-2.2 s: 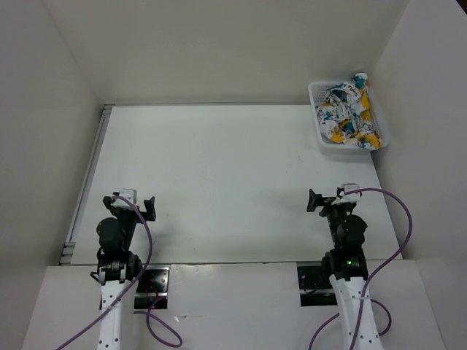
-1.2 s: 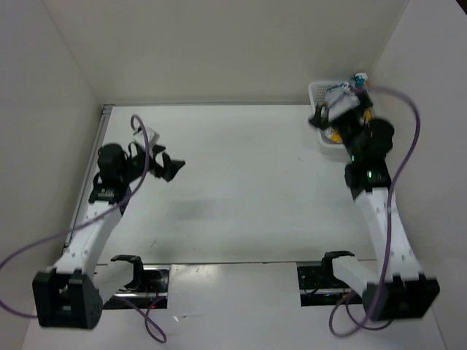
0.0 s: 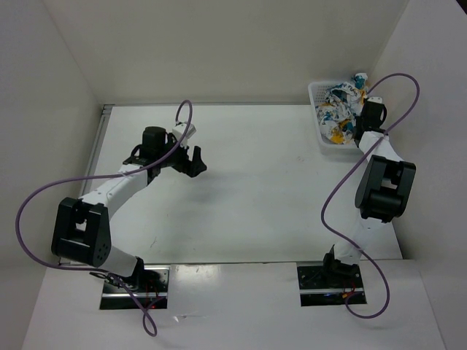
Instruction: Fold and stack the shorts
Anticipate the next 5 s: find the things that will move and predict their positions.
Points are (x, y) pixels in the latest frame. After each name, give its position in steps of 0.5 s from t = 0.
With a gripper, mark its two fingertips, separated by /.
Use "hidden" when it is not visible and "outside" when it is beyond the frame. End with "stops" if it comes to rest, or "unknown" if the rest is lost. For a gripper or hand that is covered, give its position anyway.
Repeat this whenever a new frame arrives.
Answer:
white, teal and yellow patterned shorts: (348, 117) (348, 117) (348, 117) (348, 117) (347, 115) (339, 103) (270, 152) (236, 178) (236, 180) (236, 180) (231, 181)
robot's left gripper: (190, 158)/(206, 167) (190, 160)/(206, 170) (189, 161)/(205, 172) (189, 165)/(205, 175) (189, 166)/(205, 176) (184, 155)/(202, 165) (139, 131)/(163, 136) (137, 141)/(161, 146) (101, 153)/(129, 153) (93, 166)/(123, 163) (96, 167)/(125, 165)
robot's right gripper: (368, 138)/(368, 138) (359, 111)/(359, 111) (356, 118)/(381, 116) (365, 138)/(389, 136) (375, 136)/(375, 136) (347, 45)/(347, 45) (277, 28)/(277, 28) (258, 143)/(278, 131) (195, 196)/(201, 174) (183, 200)/(187, 182) (191, 197)/(191, 197)

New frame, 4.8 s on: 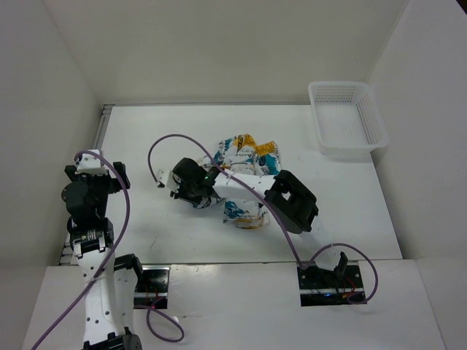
white, teal and yellow patterned shorts: (236, 180) (222, 183) (192, 148) (225, 177) (225, 177) (225, 177) (225, 177) (225, 177) (225, 177) (224, 176) (218, 163)
robot's left gripper: (94, 166)/(123, 164) (103, 166)/(131, 166) (143, 153)/(165, 160) (167, 174)/(185, 183) (157, 164)/(175, 168) (166, 178)/(179, 180) (172, 182)/(180, 184) (168, 177)/(182, 180) (177, 177)/(177, 177) (177, 177)/(177, 177) (143, 126)/(143, 126)
robot's right gripper: (188, 200)/(189, 195) (172, 158)/(172, 158) (251, 97)/(251, 97) (264, 158)/(264, 158) (269, 166)/(269, 166) (271, 165)/(271, 165) (271, 165)/(271, 165) (271, 166)/(271, 166) (271, 167)/(271, 167) (271, 166)/(271, 166) (269, 119)/(269, 119)

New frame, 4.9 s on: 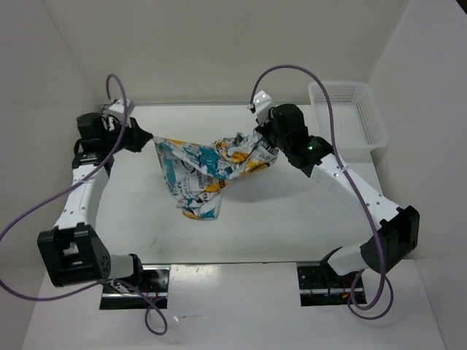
white, teal and yellow patterned shorts: (212, 168) (253, 133) (277, 152) (229, 151) (228, 165) (229, 165) (231, 163) (220, 137) (214, 175) (211, 183) (211, 183)
robot's left gripper: (152, 135)/(152, 135) (93, 98)/(93, 98) (162, 167)/(174, 175) (170, 166)/(185, 178) (189, 210)/(202, 220) (189, 208)/(203, 218) (190, 176)/(190, 176) (122, 88)/(122, 88) (144, 181)/(165, 191) (146, 192)/(165, 195) (144, 202)/(161, 203)
robot's right gripper: (269, 127)/(269, 127) (286, 60)/(286, 60) (262, 100)/(262, 100) (248, 69)/(248, 69) (238, 104)/(238, 104) (239, 104)/(239, 104) (251, 103)/(251, 103) (273, 71)/(273, 71) (279, 186)/(292, 164) (273, 188)/(284, 174) (265, 205)/(274, 195)

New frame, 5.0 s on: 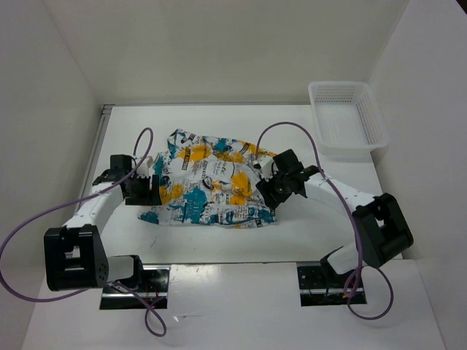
white, teal and yellow patterned shorts: (211, 183) (211, 183) (215, 196) (217, 200) (217, 200) (217, 200) (218, 200) (208, 183) (210, 184) stops
robot's left gripper: (144, 203)/(161, 203) (151, 214)/(154, 214) (151, 213)/(151, 213) (151, 169)/(163, 168) (182, 134)/(194, 136) (198, 143)/(203, 145) (196, 149)/(196, 149) (170, 165)/(176, 166) (154, 171)/(164, 170) (190, 131)/(202, 135) (198, 130)/(210, 133)
robot's right gripper: (266, 204)/(275, 195) (266, 202)/(266, 202) (269, 224)/(268, 221) (269, 184)/(280, 163) (277, 172)/(291, 163) (282, 193)/(294, 181) (287, 180)/(287, 180) (257, 158)/(257, 158) (274, 179)/(274, 179) (275, 185)/(275, 185) (273, 187)/(273, 187)

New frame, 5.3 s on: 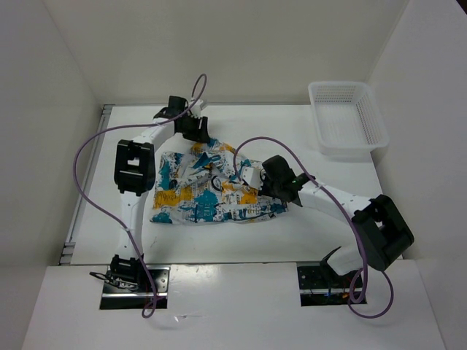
white, teal and yellow patterned shorts: (212, 186) (211, 183) (210, 169) (209, 162) (214, 178) (211, 181) (209, 185) (207, 189) (207, 189) (208, 185) (209, 180)
robot's left gripper: (201, 140)/(210, 142) (208, 141)/(208, 141) (174, 49)/(174, 49) (169, 94)/(169, 94) (175, 157)/(175, 157) (158, 176)/(158, 176) (153, 213)/(167, 217) (148, 162)/(160, 162) (154, 174)/(166, 173) (166, 169)/(166, 169) (161, 136)/(161, 136)
robot's right gripper: (272, 187)/(272, 187) (273, 186)/(273, 186) (274, 124)/(274, 124) (276, 144)/(276, 144) (278, 155)/(278, 155) (271, 176)/(271, 176) (273, 219)/(269, 200) (265, 208)/(266, 190) (265, 213)/(266, 196) (267, 214)/(267, 209) (266, 210)/(266, 210)

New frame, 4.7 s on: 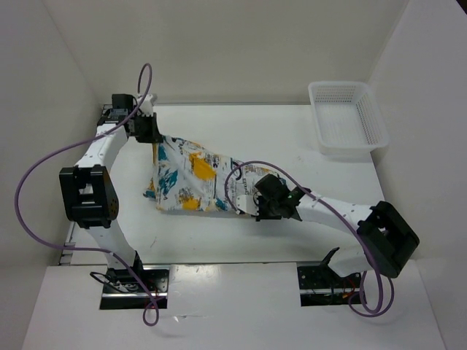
robot's left gripper: (162, 141)/(162, 141) (163, 140)/(164, 140) (161, 141)/(161, 141) (161, 152)/(171, 151) (171, 148)/(171, 148) (170, 120)/(170, 120) (164, 135)/(176, 135) (159, 179)/(169, 177) (155, 197)/(169, 195) (152, 194)/(166, 193) (162, 198)/(162, 198)
robot's right gripper: (267, 212)/(267, 210) (267, 213)/(266, 206) (268, 214)/(267, 205) (269, 216)/(268, 204) (275, 213)/(274, 197) (281, 208)/(281, 192) (281, 208)/(281, 193) (276, 202)/(278, 187) (277, 208)/(278, 193) stops

